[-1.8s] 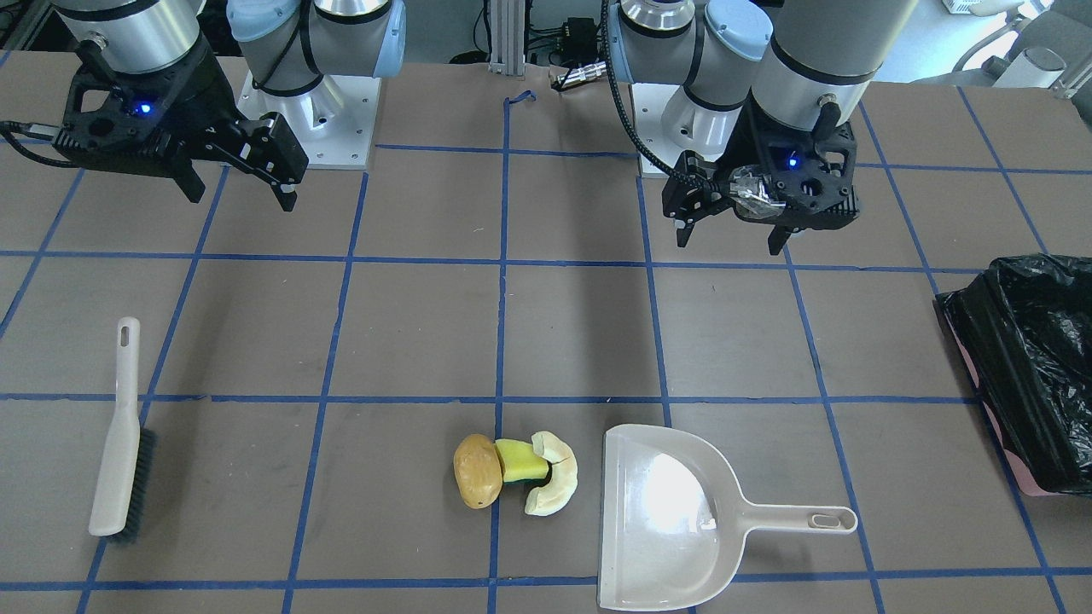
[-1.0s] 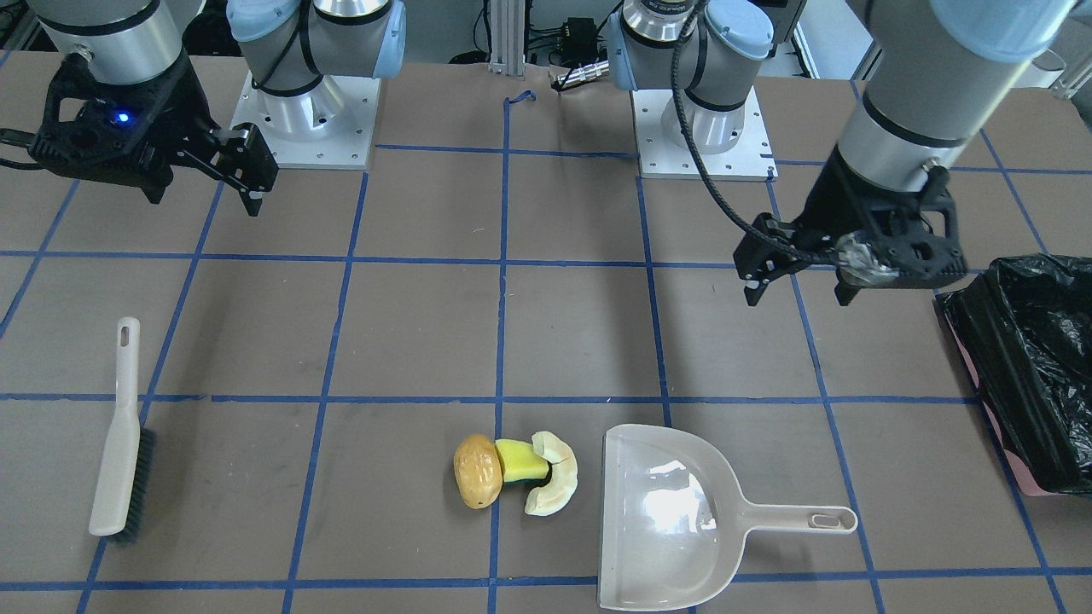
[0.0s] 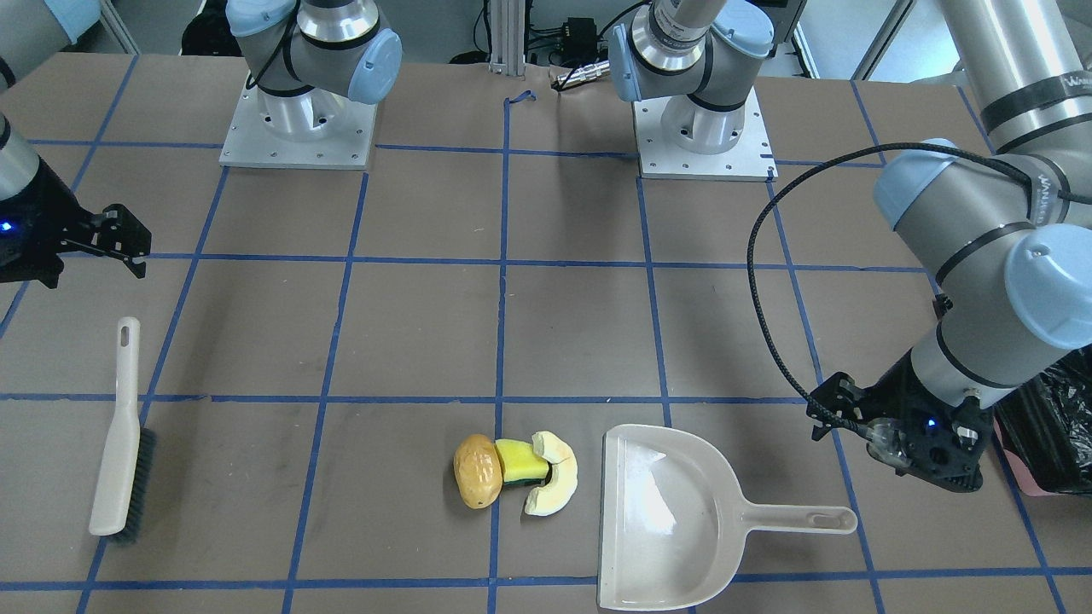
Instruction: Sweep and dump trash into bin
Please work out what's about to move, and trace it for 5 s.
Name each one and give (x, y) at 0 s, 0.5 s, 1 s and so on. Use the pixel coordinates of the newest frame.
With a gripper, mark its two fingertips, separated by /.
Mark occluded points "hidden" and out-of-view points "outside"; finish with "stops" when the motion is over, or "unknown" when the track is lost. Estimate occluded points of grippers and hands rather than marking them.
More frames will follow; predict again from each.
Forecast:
white hand brush: (121, 442) (121, 442) (122, 441) (125, 441) (127, 440) (165, 443) (222, 447) (279, 452) (327, 435) (374, 417) (419, 404)
robot's left gripper: (891, 469)/(815, 437) (895, 522)/(834, 459) (846, 546)/(807, 477) (833, 566)/(801, 494) (821, 562)/(792, 494) (813, 552)/(787, 485) (801, 539)/(783, 489) (799, 528)/(790, 502) (801, 523)/(793, 498) (792, 517)/(785, 492) (792, 517)/(785, 491)
robot's right gripper: (140, 274)/(58, 282) (153, 319)/(80, 331) (159, 338)/(91, 349) (163, 346)/(104, 356) (159, 350)/(117, 357) (144, 352)/(124, 355) (174, 360)/(153, 362) (302, 360)/(282, 359) (380, 340)/(362, 337) (420, 327)/(402, 324) (461, 315)/(444, 311)

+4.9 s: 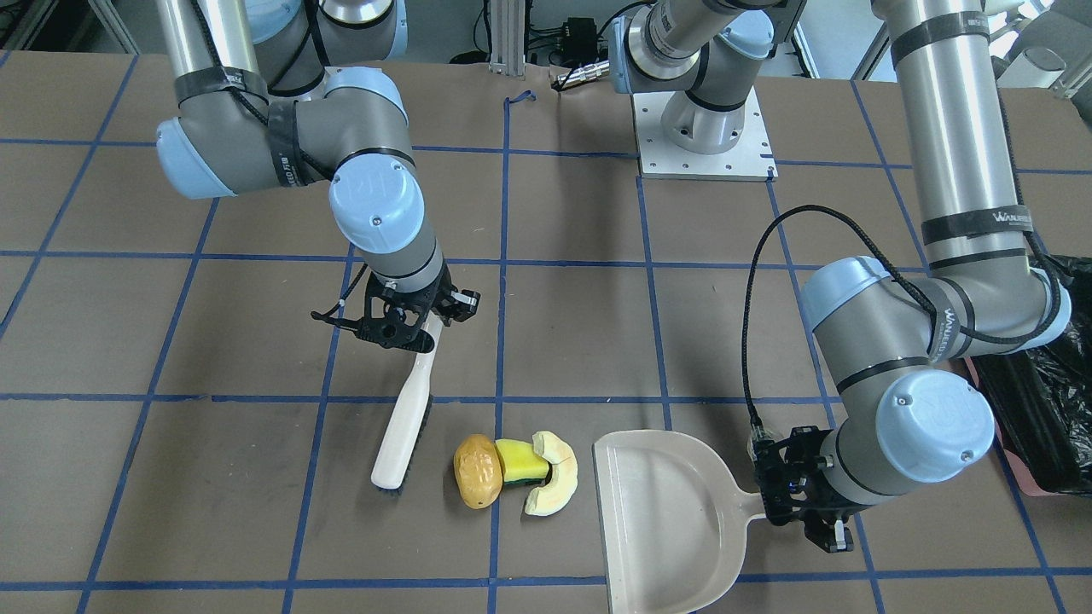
white hand brush: (411, 403) (449, 410) (487, 418) (544, 436) (598, 452) (621, 454) (630, 453) (600, 445) (570, 436) (541, 486) (512, 547)
orange-brown potato: (478, 471) (493, 479) (508, 486) (557, 512) (604, 539) (607, 555) (609, 566) stops
yellow-green sponge: (520, 460) (531, 459) (542, 457) (588, 468) (635, 480) (656, 487) (669, 489) (663, 480) (658, 472) stops
pale curved fruit slice: (556, 474) (565, 473) (574, 471) (621, 477) (669, 485) (686, 495) (697, 503) stops
robot's right gripper: (453, 317)/(436, 314) (488, 315)/(471, 311) (542, 333)/(525, 328) (590, 352)/(573, 347) (645, 361)/(628, 356) (680, 361)/(662, 356) (672, 339)/(654, 334) (664, 319)/(646, 312) (592, 344)/(572, 339) (536, 405)/(516, 403) (539, 461)/(519, 459)

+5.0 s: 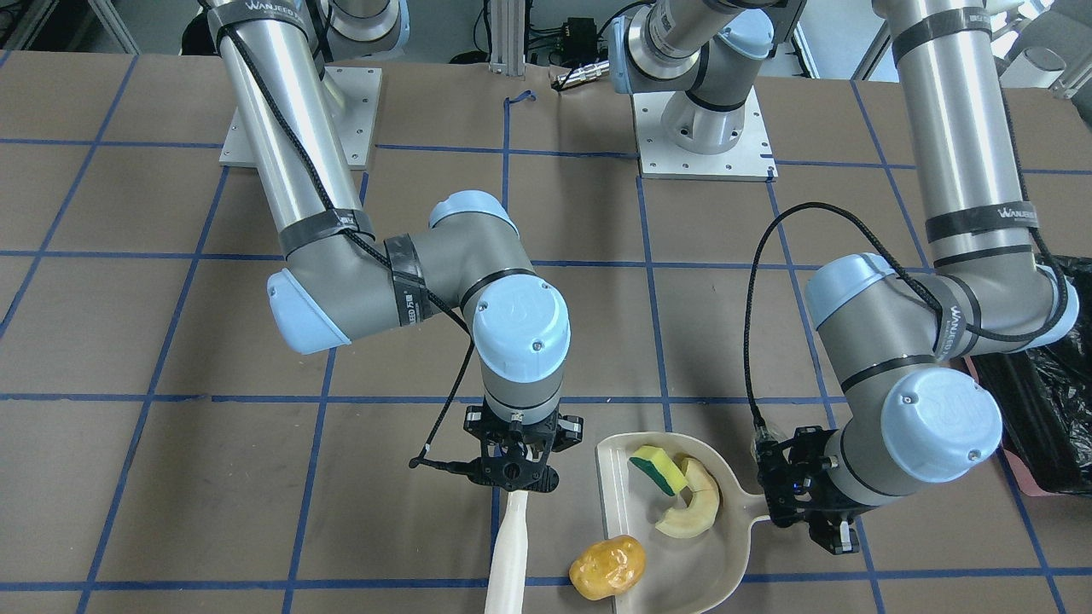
white hand brush: (510, 551) (551, 541) (592, 530) (632, 520) (535, 516) (437, 512) (300, 496) (155, 477) (125, 491) (118, 492) (123, 481)
white dustpan: (693, 520) (693, 520) (693, 520) (693, 520) (691, 520) (690, 520) (778, 512) (886, 502) (1003, 434) (1061, 380) (1072, 339)
orange-brown potato: (607, 566) (632, 565) (656, 564) (681, 563) (678, 563) (676, 563) (782, 558) (910, 551) (1032, 477) hidden hidden
yellow-green sponge: (657, 471) (659, 471) (661, 472) (664, 472) (658, 472) (653, 471) (741, 474) (848, 479) (975, 411) hidden hidden
pale curved fruit slice: (694, 503) (694, 502) (694, 501) (694, 500) (693, 500) (691, 500) (776, 489) (879, 475) (1003, 406) hidden hidden
robot's left gripper: (796, 518)/(789, 492) (796, 518)/(789, 492) (796, 518)/(789, 492) (796, 518)/(789, 492) (796, 518)/(789, 492) (794, 517)/(786, 491) (847, 510)/(835, 484) (984, 480)/(968, 453) outside outside outside
robot's right gripper: (540, 463)/(520, 461) (559, 470)/(540, 468) (605, 443)/(586, 441) (647, 417)/(629, 415) (610, 422)/(590, 420) (493, 405)/(471, 402) (307, 350)/(285, 349) (197, 355)/(175, 355) (165, 386)/(143, 386) (148, 399)/(128, 400) (153, 385)/(133, 386)

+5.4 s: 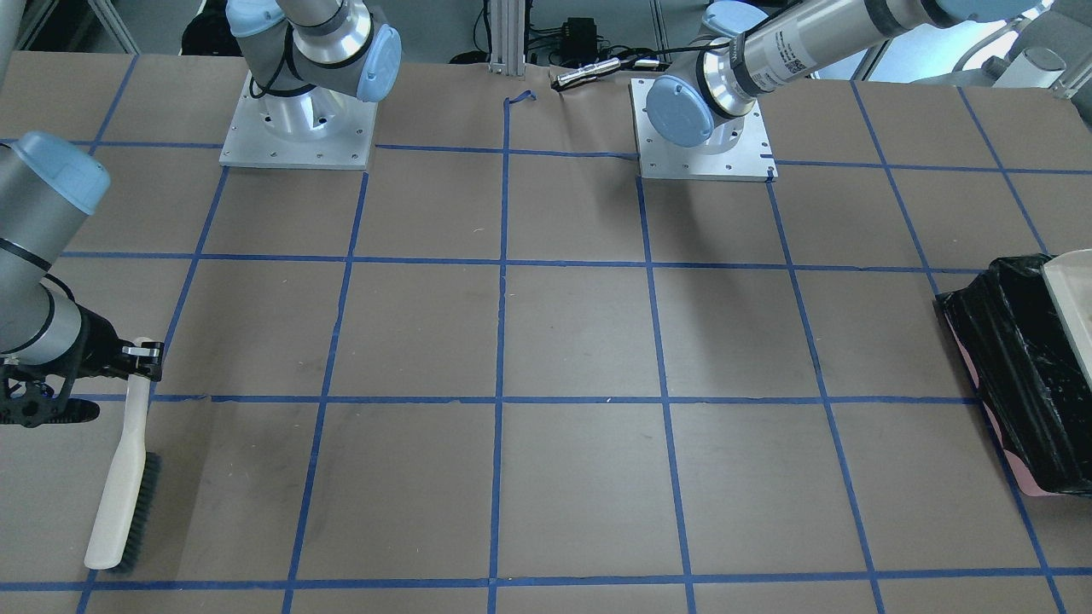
white dustpan: (1082, 304) hidden hidden hidden hidden hidden (870, 505) (809, 507) (725, 511) (711, 512) (710, 512)
yellow-green sponge: hidden hidden (1073, 379) (1059, 367) (1047, 355) stops
robot's left gripper: outside outside outside outside outside outside (1066, 495)/(1053, 466) (897, 530)/(890, 502) (826, 526)/(822, 500) (817, 526)/(811, 493) (824, 537)/(806, 479)
robot's right gripper: (159, 373)/(139, 374) (156, 370)/(136, 370) (163, 369)/(132, 370) (166, 364)/(94, 365) (159, 319)/(79, 322) (189, 268)/(102, 269) (218, 205)/(126, 205) (269, 187)/(178, 193) (292, 183)/(204, 192) (292, 178)/(204, 185) (284, 172)/(193, 176)

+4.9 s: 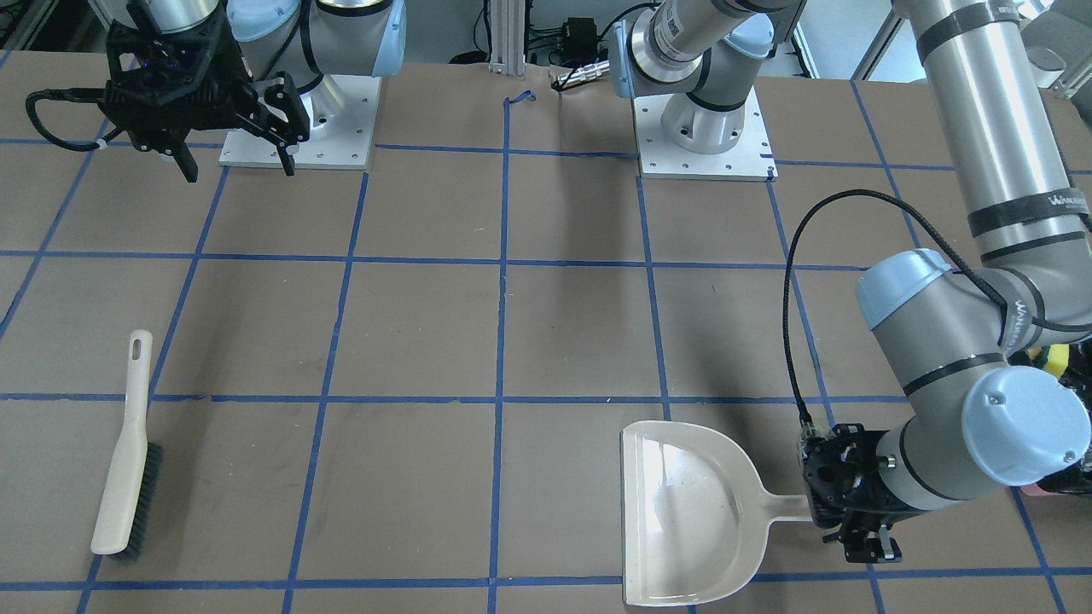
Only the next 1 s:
robot's left gripper: (826, 538)/(811, 481) (793, 488)/(764, 431) (796, 378)/(740, 329)

